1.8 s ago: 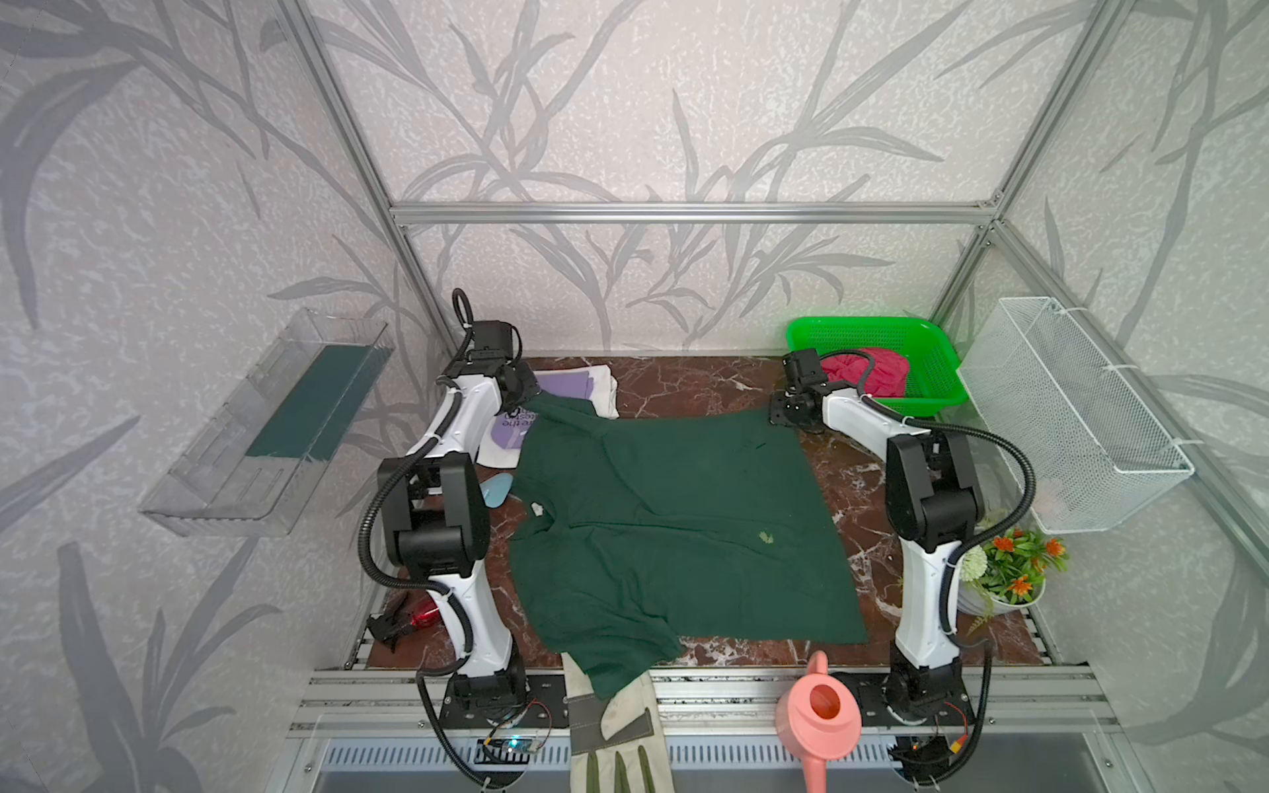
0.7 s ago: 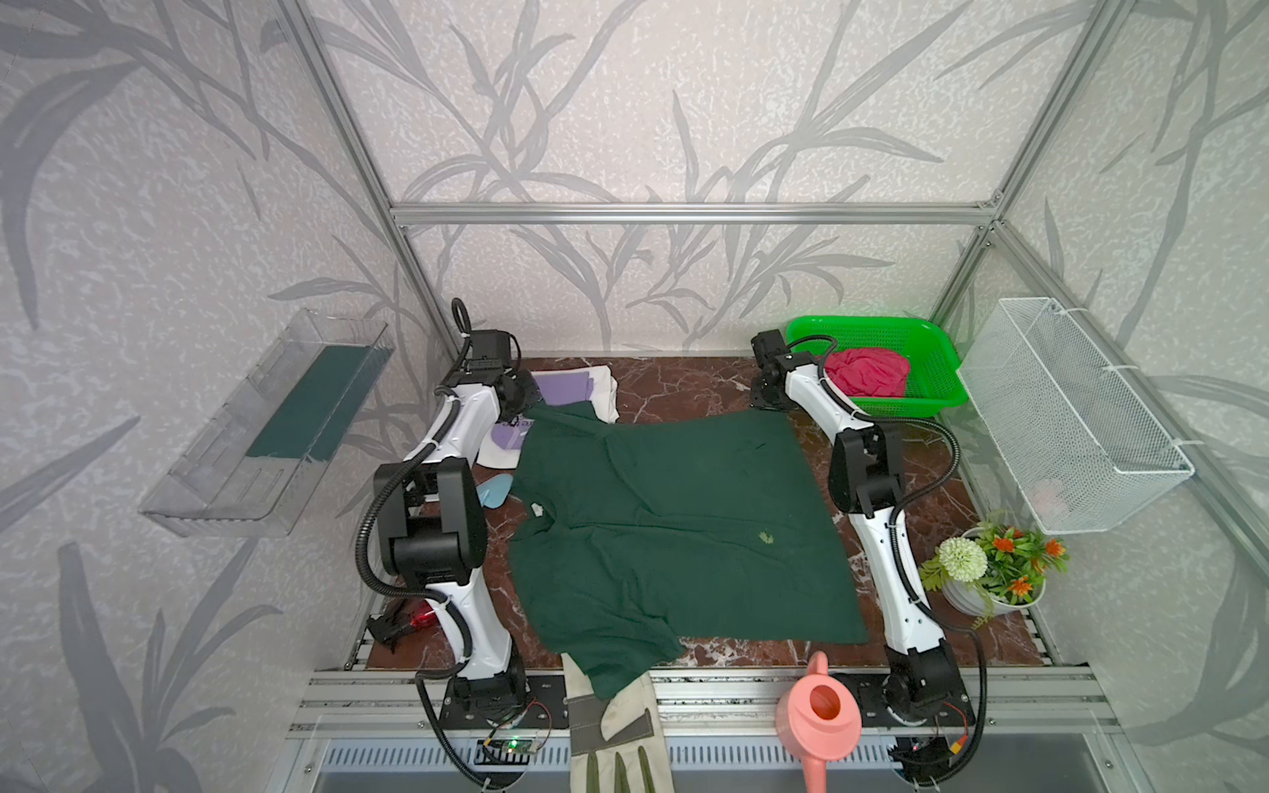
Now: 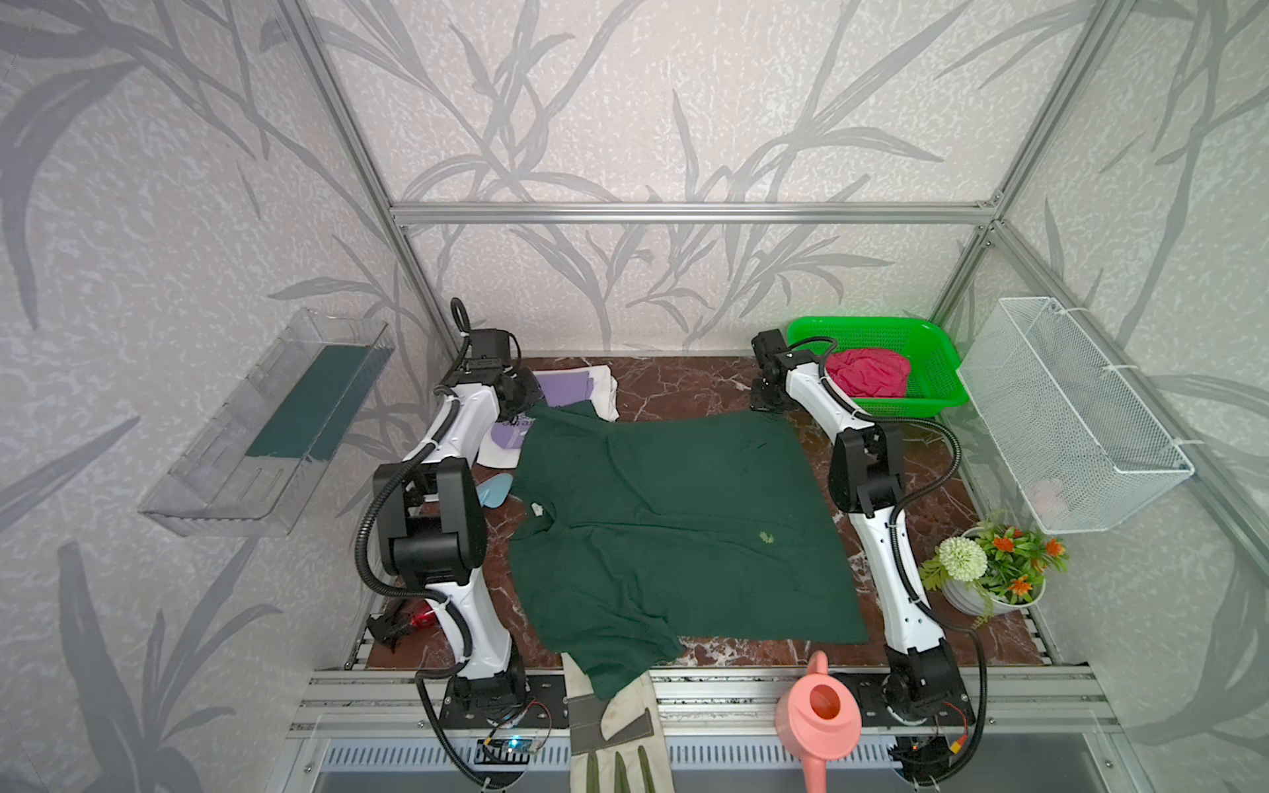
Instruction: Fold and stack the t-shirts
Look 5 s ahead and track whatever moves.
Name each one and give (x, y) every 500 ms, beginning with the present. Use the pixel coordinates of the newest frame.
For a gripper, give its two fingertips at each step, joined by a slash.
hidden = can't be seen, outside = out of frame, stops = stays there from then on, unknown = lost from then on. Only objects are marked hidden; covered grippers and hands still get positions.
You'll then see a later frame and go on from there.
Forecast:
robot's left gripper: (526, 396)/(526, 396) (531, 357)/(531, 357) (540, 352)/(540, 352) (528, 383)/(528, 383) (518, 441)/(518, 441) (502, 515)/(520, 498) (570, 477)/(591, 468) (591, 491)/(611, 487) (600, 492)/(600, 492) (595, 517)/(595, 517) (564, 523)/(591, 514)
robot's right gripper: (770, 406)/(771, 406) (786, 376)/(787, 376) (812, 390)/(813, 390) (818, 402)/(819, 402) (822, 437)/(824, 437) (826, 458)/(849, 461) (794, 471)/(818, 473) (789, 492)/(813, 494) stops

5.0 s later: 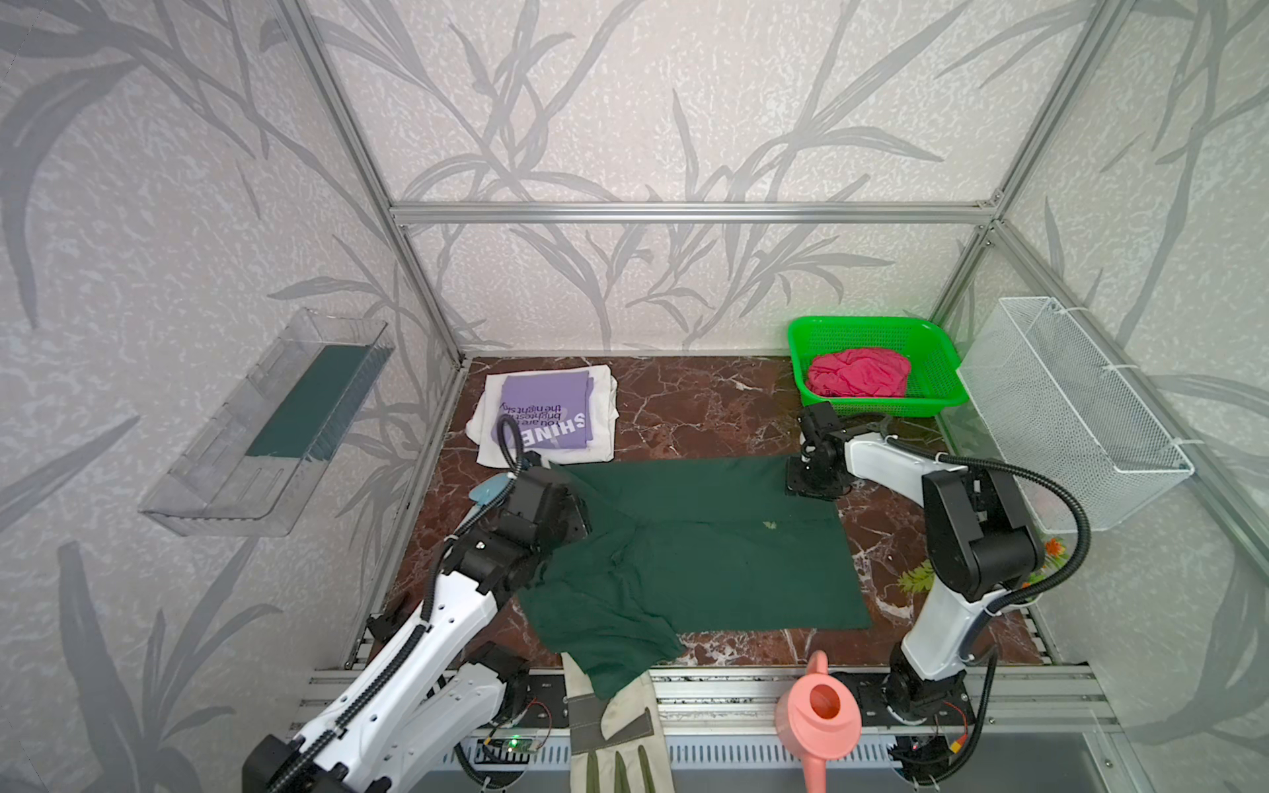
dark green t-shirt: (678, 555) (678, 555) (678, 555) (678, 555) (678, 555) (678, 555) (674, 547) (664, 527) (654, 508) stops
robot's left gripper: (557, 516)/(584, 506) (519, 470)/(541, 456) (531, 468)/(531, 467) (505, 489)/(516, 481) (502, 468)/(523, 453) (516, 471)/(524, 465) (520, 467)/(520, 466) (510, 452)/(510, 452) (495, 413)/(495, 413) (487, 407)/(505, 396) (584, 475)/(600, 473)
robot's right gripper: (786, 489)/(810, 493) (785, 479)/(808, 482) (785, 479)/(808, 482) (791, 478)/(814, 481) (796, 462)/(822, 466) (795, 463)/(822, 467) (811, 463)/(812, 464) (813, 453)/(814, 453) (798, 413)/(799, 414) (773, 395)/(796, 398) (753, 468)/(778, 467)

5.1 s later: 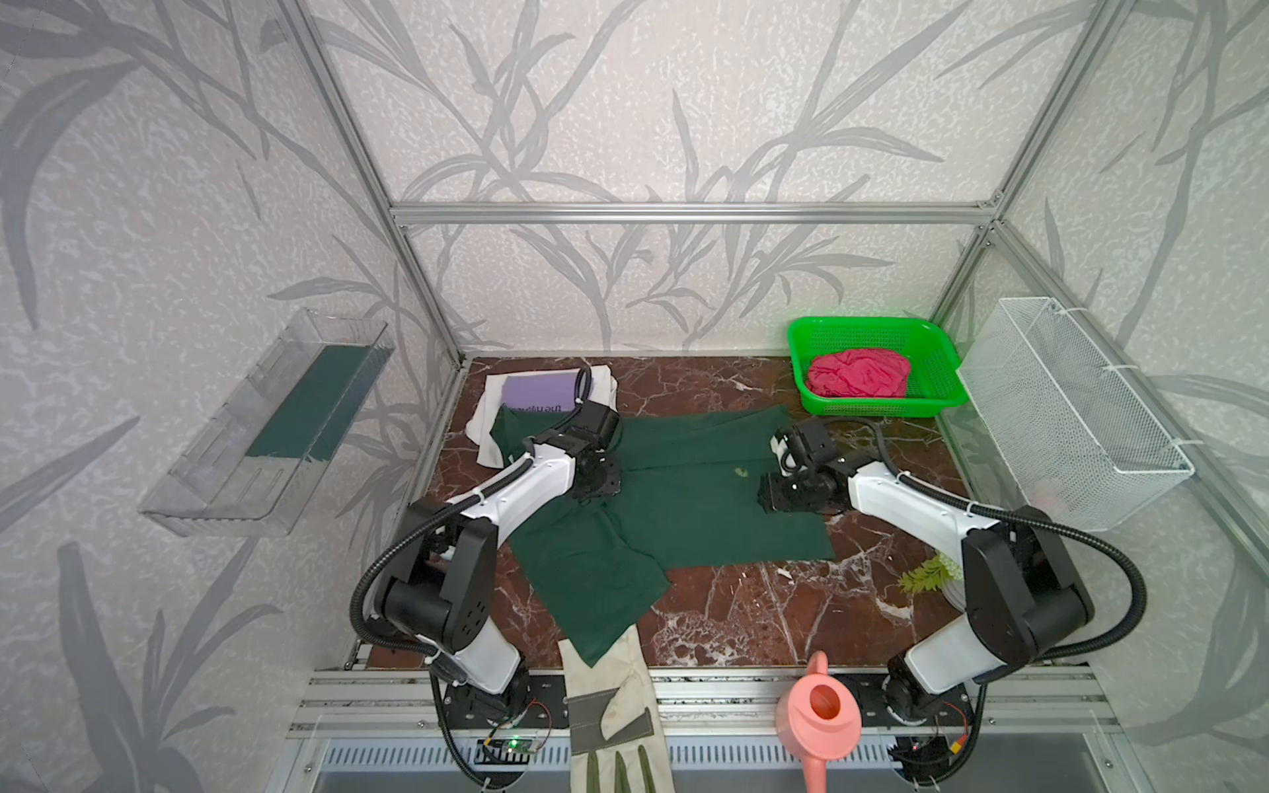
robot's left gripper: (592, 486)/(608, 484) (605, 495)/(617, 497) (609, 497)/(609, 497) (615, 496)/(627, 497) (576, 582)/(593, 580) (553, 586)/(571, 580) (560, 532)/(577, 526) (522, 597)/(540, 585) (523, 592)/(538, 582) (539, 585)/(554, 575) (560, 577)/(560, 577)
robot's right gripper: (759, 498)/(784, 498) (771, 515)/(797, 517) (770, 516)/(797, 518) (770, 520)/(797, 521) (783, 525)/(811, 526) (781, 527)/(809, 529) (783, 526)/(810, 527) (783, 521)/(810, 523) (785, 521)/(812, 524) (797, 513)/(824, 519) (799, 514)/(826, 519)

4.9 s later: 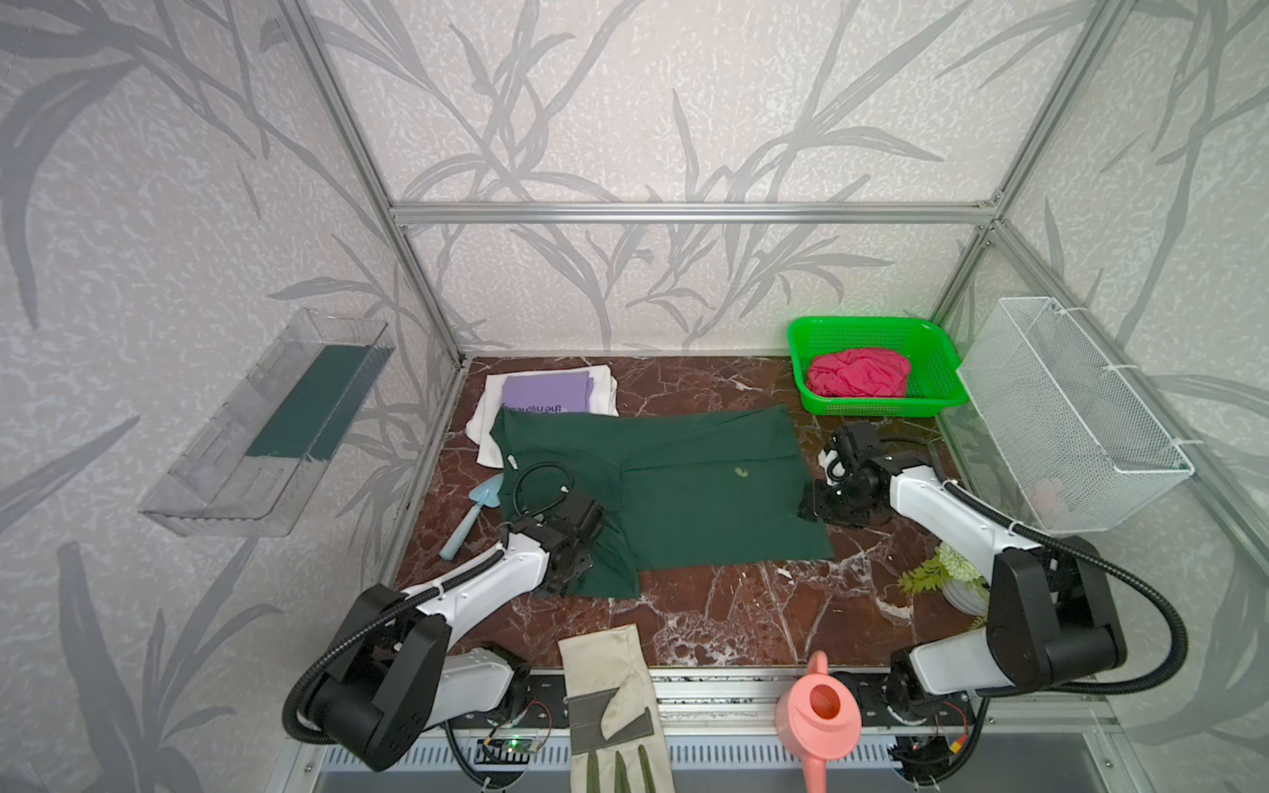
robot's left gripper: (561, 576)/(562, 575) (535, 571)/(536, 570) (526, 570)/(526, 570) (527, 572)/(527, 572) (513, 583)/(513, 583) (510, 569)/(510, 569) (497, 495)/(497, 495) (497, 461)/(497, 461) (514, 454)/(514, 454) (516, 455)/(535, 443) (572, 513)/(592, 503)
robot's right gripper: (799, 514)/(825, 519) (817, 536)/(844, 544) (822, 553)/(840, 559) (825, 553)/(826, 553) (839, 557)/(840, 558) (841, 556)/(842, 557) (830, 510)/(831, 510) (823, 496)/(824, 497) (811, 476)/(812, 477) (804, 472)/(825, 478) (778, 489)/(797, 494)

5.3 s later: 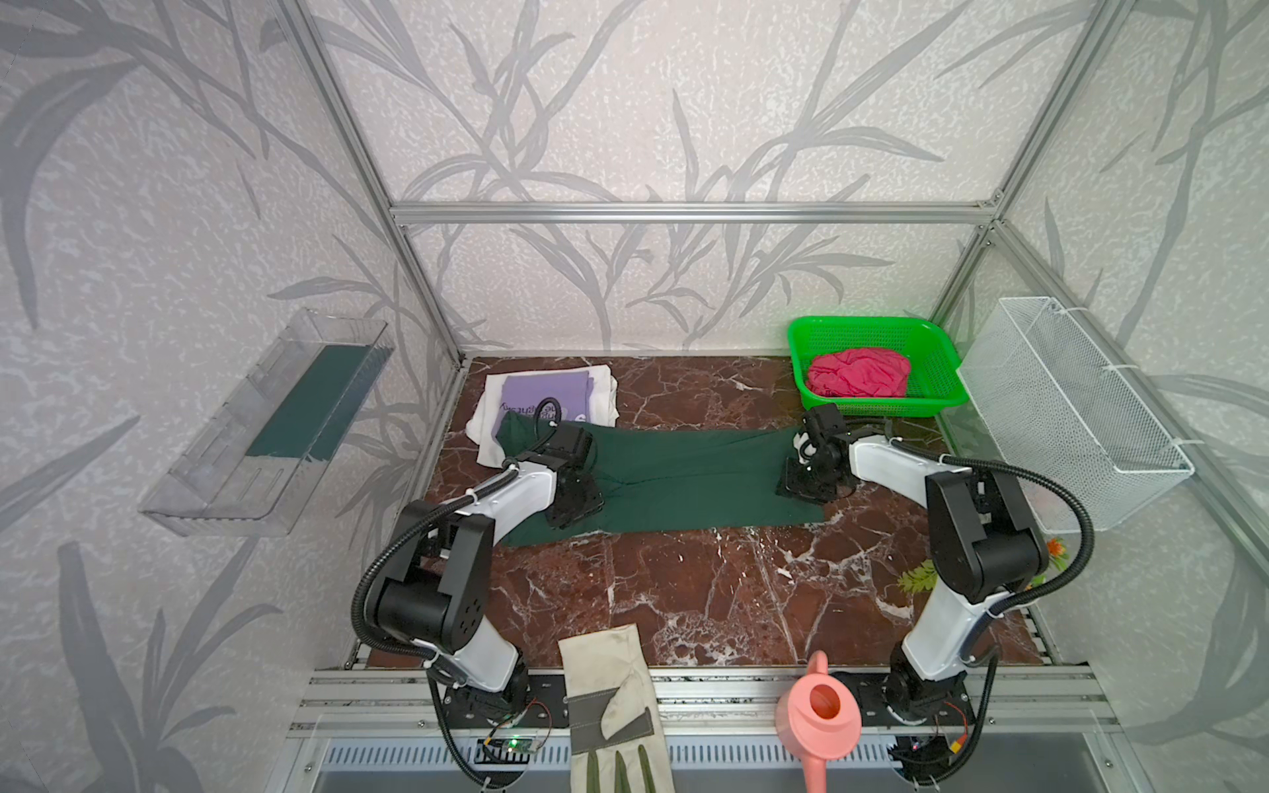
dark green t-shirt: (650, 480) (650, 480) (650, 480) (650, 478) (650, 478) (650, 478) (650, 478) (650, 478) (652, 478) (664, 489) (675, 500)
robot's left gripper: (577, 517)/(593, 508) (583, 505)/(587, 503) (579, 491)/(580, 491) (584, 440)/(585, 440) (588, 422)/(596, 424) (555, 455)/(571, 455) (534, 447)/(548, 444) (517, 483)/(534, 477) (511, 546)/(532, 536) (513, 547)/(521, 542) (515, 566)/(522, 559)
robot's right gripper: (776, 492)/(795, 497) (775, 492)/(794, 497) (775, 493)/(794, 497) (775, 494)/(793, 498) (773, 494)/(791, 499) (773, 495)/(791, 500) (774, 496)/(792, 501) (780, 496)/(798, 503) (789, 507)/(809, 514) (803, 516)/(825, 524) (815, 530)/(837, 539)

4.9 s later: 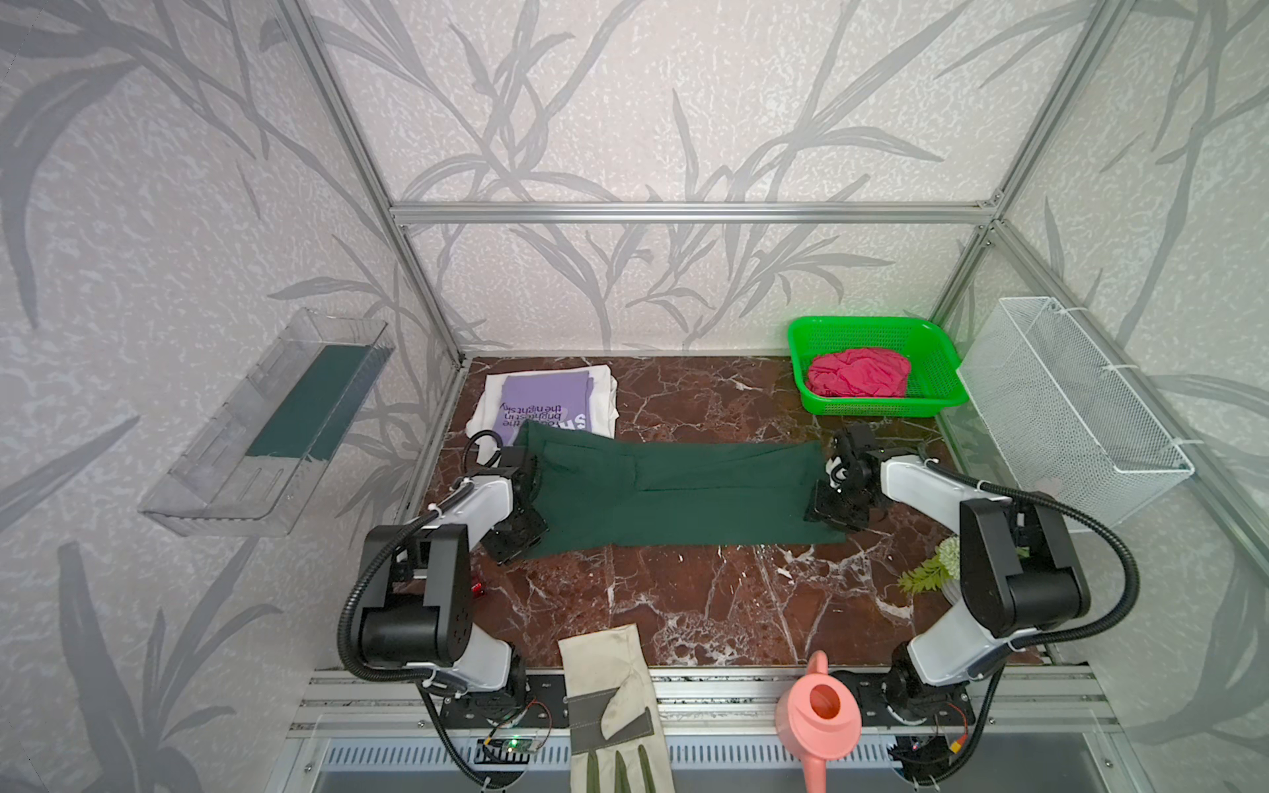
dark green t-shirt: (668, 494) (694, 516) (698, 518) (700, 519) (731, 505) (744, 494) (699, 497) (694, 503) (690, 508) stops
robot's left gripper: (515, 560)/(523, 555) (508, 549)/(517, 541) (587, 495)/(598, 490) (601, 511)/(612, 507) (662, 490)/(673, 487) (683, 423)/(695, 422) (671, 390)/(686, 385) (680, 364)/(698, 361) (655, 466)/(677, 464) (645, 523)/(668, 521) (644, 493)/(670, 492)
robot's right gripper: (807, 521)/(829, 530) (843, 543)/(869, 550) (772, 481)/(795, 485) (790, 499)/(812, 506) (819, 502)/(839, 511) (784, 516)/(805, 521) (699, 565)/(718, 566) (698, 555)/(718, 556) (737, 577)/(757, 577) (747, 606)/(766, 607) (754, 597)/(776, 598)

